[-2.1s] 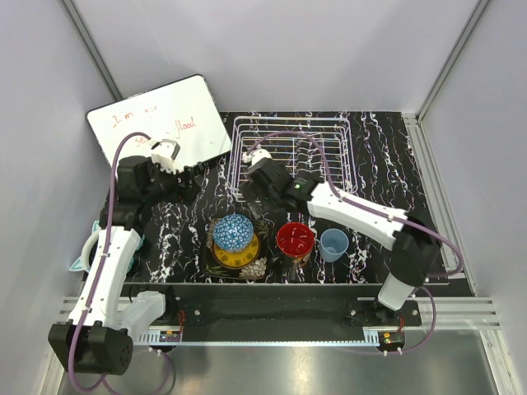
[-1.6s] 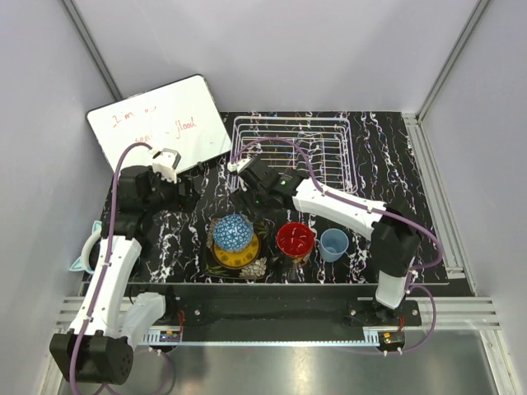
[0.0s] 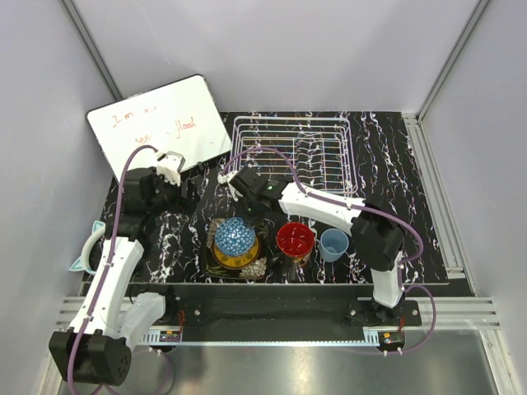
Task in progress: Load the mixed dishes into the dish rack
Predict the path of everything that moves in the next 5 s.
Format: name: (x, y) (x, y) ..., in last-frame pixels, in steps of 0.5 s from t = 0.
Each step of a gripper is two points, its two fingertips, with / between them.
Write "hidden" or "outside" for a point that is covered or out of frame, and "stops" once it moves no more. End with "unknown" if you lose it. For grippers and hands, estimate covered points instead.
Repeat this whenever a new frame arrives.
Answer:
blue patterned bowl: (235, 236) (230, 222) (267, 153) hidden (338, 131) (335, 140) (333, 144) stops
robot's right gripper: (248, 224)/(248, 224) (244, 208)/(244, 208) (281, 143)/(281, 143) (351, 113)/(351, 113) (347, 122)/(347, 122) (340, 136)/(340, 136) (335, 142)/(339, 141) (326, 143)/(341, 139) (277, 178)/(295, 172) (269, 217)/(281, 211) (255, 222)/(266, 216)

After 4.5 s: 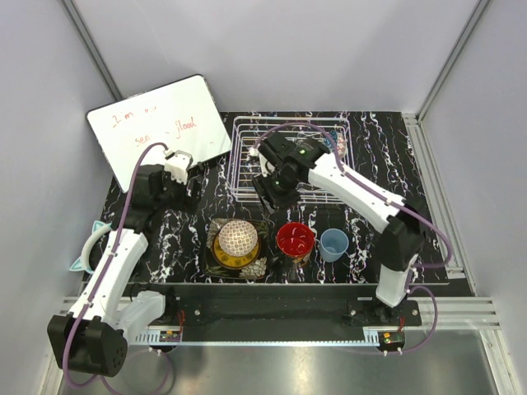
brown and white patterned bowl: (238, 238) (238, 238) (238, 238) (240, 237) (244, 217) hidden hidden hidden (338, 173) hidden (338, 174)
robot's left gripper: (175, 187)/(200, 197) (175, 187)/(200, 196) (174, 185)/(199, 195) (174, 185)/(199, 195) (174, 185)/(199, 195) (174, 185)/(199, 195) (174, 185)/(200, 195) (175, 186)/(200, 196) (175, 185)/(200, 195) (177, 202)/(199, 216) (184, 224)/(199, 243)
robot's right gripper: (267, 217)/(280, 212) (255, 222)/(266, 217) (249, 236)/(257, 231) (252, 235)/(252, 235) (260, 204)/(260, 204) (326, 158)/(326, 158) (354, 165)/(354, 165) (348, 175)/(348, 175) (329, 180)/(344, 178) (280, 198)/(297, 193) (260, 229)/(270, 221)

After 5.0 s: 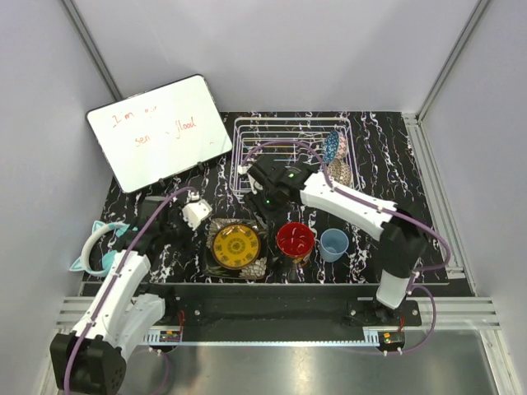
yellow round plate: (236, 246) (236, 246) (236, 246) (235, 246) (235, 246) (235, 246) (234, 245) (231, 243) (232, 243) (245, 213) (267, 163)
robot's left gripper: (183, 224)/(199, 243) (196, 231)/(209, 250) (199, 229)/(211, 249) (195, 230)/(205, 251) (199, 231)/(208, 253) (202, 232)/(210, 254) (205, 232)/(212, 255) (206, 232)/(213, 255) (205, 232)/(213, 256) (191, 205)/(205, 228) (167, 186)/(188, 204)
robot's right gripper: (260, 228)/(271, 220) (250, 233)/(260, 226) (250, 241)/(259, 234) (251, 243)/(259, 237) (250, 243)/(257, 238) (250, 241)/(257, 237) (248, 235)/(254, 231) (238, 231)/(242, 229) (240, 231)/(241, 231) (246, 223)/(247, 223) (278, 160)/(278, 159)

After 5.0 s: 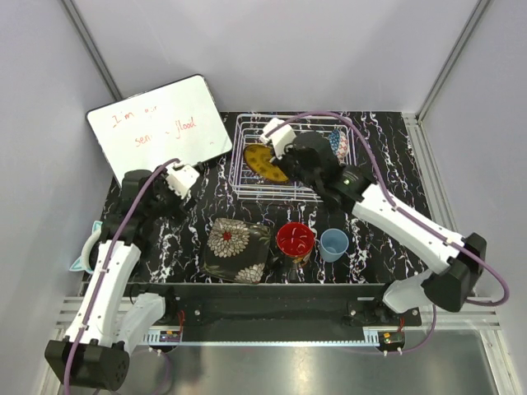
yellow round plate: (267, 163) hidden hidden (309, 174) (308, 171) (311, 172) (315, 175) (317, 174) (316, 172) (309, 173) (310, 173)
robot's left gripper: (167, 186)/(188, 205) (171, 187)/(193, 204) (173, 188)/(195, 205) (174, 188)/(196, 204) (175, 192)/(197, 208) stops
robot's right gripper: (282, 157)/(282, 157) (316, 149)/(316, 149) (324, 160)/(324, 160) (324, 168)/(324, 168) (319, 168)/(319, 168) (318, 172)/(318, 172) (328, 178)/(328, 178) (329, 173)/(329, 172) (324, 166)/(324, 166) (316, 168)/(316, 168) (315, 166)/(315, 166)

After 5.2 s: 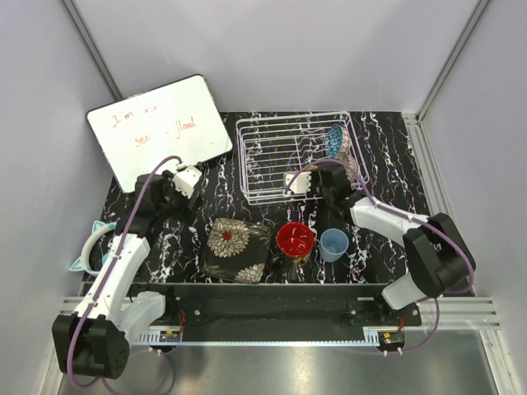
blue patterned bowl: (338, 142) (338, 142) (338, 142) (338, 142) (338, 142) (337, 143) (325, 151) hidden (325, 152) stops
brown and white patterned bowl: (346, 167) (346, 167) (346, 167) (346, 167) hidden hidden (328, 180) stops
yellow round plate: (312, 173) (314, 175) (316, 175) (316, 175) (317, 175) (314, 176) (298, 183) (297, 184) hidden hidden (298, 184)
white wire dish rack: (301, 157) (301, 157) (301, 157) (301, 157) (301, 157) (298, 158) (282, 163) stops
robot's left gripper: (177, 192)/(199, 208) (177, 192)/(199, 208) (179, 184)/(201, 201) (210, 144)/(230, 155) (226, 166)/(245, 177) (226, 177)/(244, 189) (199, 175)/(219, 187) (185, 171)/(207, 185) (174, 223)/(191, 244) (191, 220)/(204, 243) (191, 229)/(201, 253)
robot's right gripper: (322, 167)/(322, 167) (324, 169)/(324, 166) (323, 174)/(335, 152) (331, 166)/(355, 153) (338, 172)/(365, 166) (347, 166)/(375, 164) (337, 172)/(366, 170) (277, 191)/(300, 180) (261, 221)/(278, 209) (259, 236)/(275, 223) (257, 246)/(271, 232)

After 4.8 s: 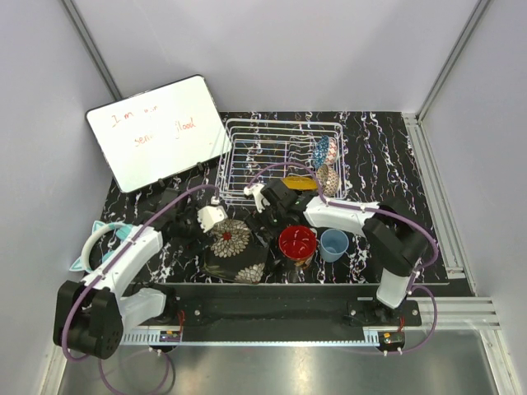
black floral square plate: (237, 251) (233, 250) (230, 249) (229, 253) (226, 255) (226, 255) (226, 255) (226, 255) (226, 255) (222, 254) (217, 252)
robot's left gripper: (191, 226)/(202, 249) (192, 224)/(202, 248) (187, 229)/(197, 253) (186, 229)/(195, 253) (178, 222)/(188, 248) (178, 224)/(185, 251) (180, 228)/(186, 254) (181, 227)/(187, 253) (183, 234)/(188, 260) (181, 233)/(185, 260) (178, 235)/(182, 261)
robot's right gripper: (257, 243)/(271, 229) (257, 246)/(270, 232) (244, 232)/(256, 218) (247, 237)/(257, 225) (241, 237)/(251, 225) (239, 241)/(253, 224) (248, 242)/(263, 225) (249, 250)/(263, 235) (246, 260)/(259, 248) (238, 254)/(250, 243) (236, 237)/(239, 235)

